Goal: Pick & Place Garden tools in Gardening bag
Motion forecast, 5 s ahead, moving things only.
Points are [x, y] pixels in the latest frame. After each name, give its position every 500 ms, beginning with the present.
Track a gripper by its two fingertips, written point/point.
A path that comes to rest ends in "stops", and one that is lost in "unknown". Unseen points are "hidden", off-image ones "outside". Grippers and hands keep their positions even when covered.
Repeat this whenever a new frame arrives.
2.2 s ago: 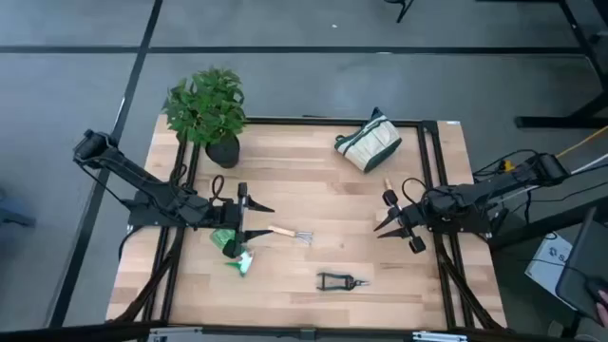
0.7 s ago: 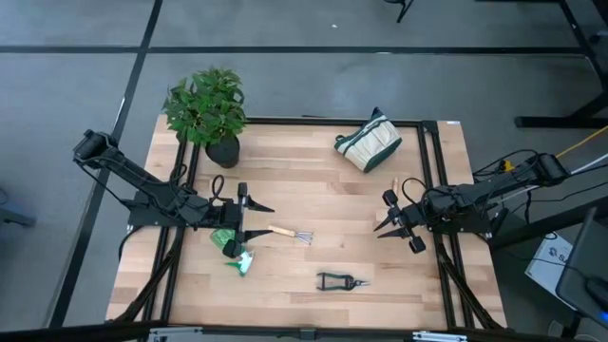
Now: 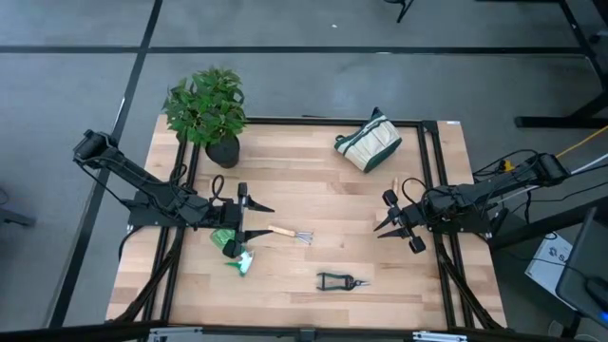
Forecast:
green and white canvas bag: [369, 143] [369, 143] [369, 143] [369, 143] [369, 143] [369, 143] [369, 143] [369, 143] [369, 145] [369, 147] [352, 165]
robot's right gripper: [377, 237]/[374, 231] [377, 237]/[374, 231] [378, 236]/[374, 231] [369, 202]/[369, 196] [376, 159]/[379, 155] [362, 160]/[365, 156] [356, 158]/[360, 154] [350, 159]/[355, 151] [352, 159]/[360, 147] [353, 166]/[355, 162] [342, 183]/[342, 183]

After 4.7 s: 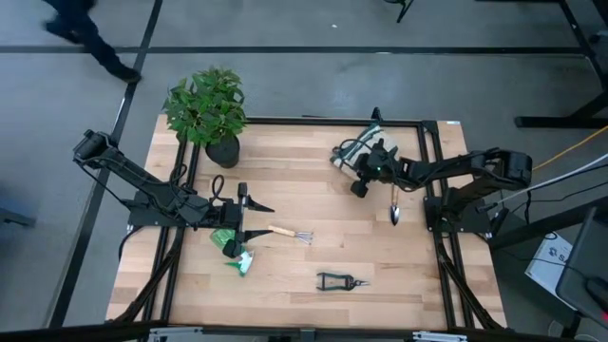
green and white canvas bag: [365, 153] [343, 174] [344, 197] [343, 202] [341, 207] [340, 212] [341, 213] [340, 213] [340, 215] [336, 215] [321, 204]
robot's left gripper: [274, 214]/[272, 232] [274, 214]/[272, 232] [274, 213]/[273, 231] [274, 214]/[272, 232] [274, 224]/[269, 242] [298, 198]/[300, 215] [314, 200]/[314, 217] [317, 192]/[319, 208] [319, 193]/[321, 206] [316, 192]/[317, 192] [303, 175]/[303, 175]
robot's right gripper: [350, 168]/[351, 168] [340, 190]/[340, 190] [349, 202]/[349, 202] [353, 202]/[353, 202] [355, 208]/[355, 208] [357, 216]/[357, 216] [363, 217]/[363, 217] [364, 218]/[364, 218] [368, 224]/[368, 224] [362, 222]/[361, 220] [349, 212]/[347, 204]

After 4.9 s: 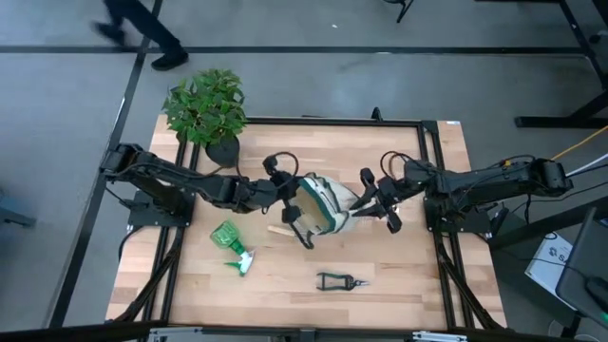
green and white canvas bag: [322, 206] [314, 197] [318, 188] [321, 179] [325, 185] [328, 192] [332, 199] [320, 192] [318, 184] stops
robot's left gripper: [305, 177]/[305, 178] [296, 172]/[296, 172] [299, 163]/[299, 163] [300, 167]/[300, 167] [306, 184]/[307, 185] [304, 194]/[304, 195] [303, 203]/[301, 213] [305, 204]/[299, 213] [304, 201]/[297, 205] [303, 201]/[296, 205] [304, 201]/[302, 203]
robot's right gripper: [352, 215]/[349, 210] [346, 195]/[347, 183] [327, 187]/[329, 175] [329, 170]/[335, 159] [329, 172]/[331, 167] [333, 174]/[333, 174] [344, 176]/[344, 176] [336, 169]/[336, 169] stops

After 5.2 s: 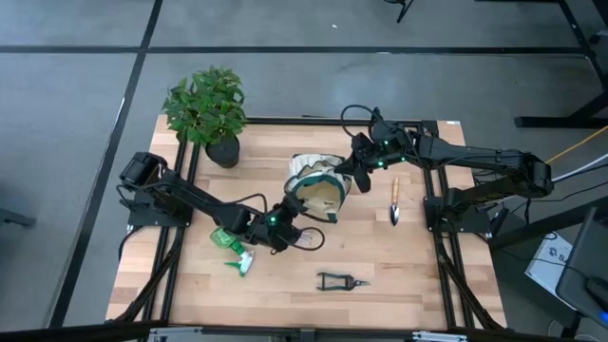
green and white canvas bag: [317, 185] [317, 210] [315, 208] [313, 199] [311, 191] [310, 197] [311, 203] stops
robot's left gripper: [303, 201]/[303, 201] [299, 210]/[299, 210] [296, 206]/[296, 206] [294, 185]/[294, 185] [295, 189]/[295, 189] [296, 201]/[296, 203] [295, 206]/[295, 216] [293, 211]/[293, 224] [288, 215]/[289, 228] [284, 226]/[283, 239] [280, 225]/[279, 238]
robot's right gripper: [335, 171]/[335, 170] [334, 173]/[335, 169] [334, 179]/[334, 171] [335, 187]/[335, 180] [337, 201]/[335, 193] [337, 203]/[335, 195] [342, 220]/[340, 212] [355, 230]/[353, 221] [356, 229]/[353, 220] [359, 229]/[357, 221] [385, 226]/[386, 218]

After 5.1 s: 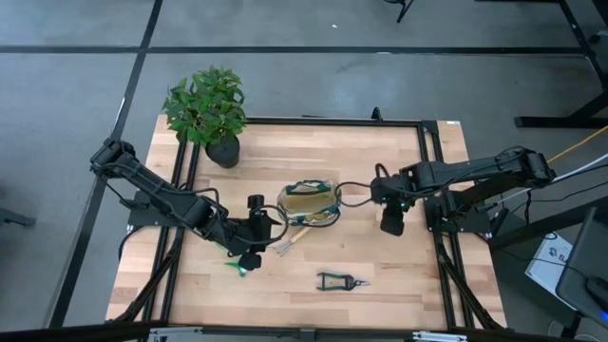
robot's left gripper: [280, 225]/[279, 238] [278, 222]/[278, 234] [279, 221]/[278, 233] [279, 221]/[279, 233] [279, 221]/[279, 233] [279, 221]/[278, 234] [277, 215]/[278, 227] [263, 197]/[265, 210] [263, 200]/[264, 213] [263, 207]/[263, 219] [263, 207]/[263, 219]
robot's right gripper: [386, 218]/[388, 210] [399, 185]/[407, 181] [394, 190]/[402, 188] [392, 191]/[400, 190] [391, 190]/[398, 188] [391, 190]/[396, 188] [391, 190]/[395, 189] [386, 190]/[389, 188] [379, 187]/[382, 185] [367, 183]/[369, 181] [363, 166]/[366, 163]

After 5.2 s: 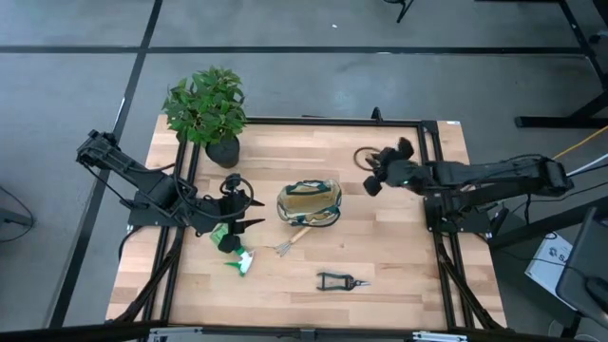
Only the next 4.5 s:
wooden-handled trowel: hidden [362, 172] [342, 186] [331, 191] [330, 195] [320, 192] [311, 195] [310, 200] [316, 204] [317, 205]
robot's right gripper: [367, 159]/[370, 156] [351, 166]/[352, 161] [337, 184]/[337, 178] [327, 190]/[327, 185] [328, 197]/[328, 192] [316, 192]/[316, 187] [308, 194]/[308, 190] [309, 202]/[308, 198] stops

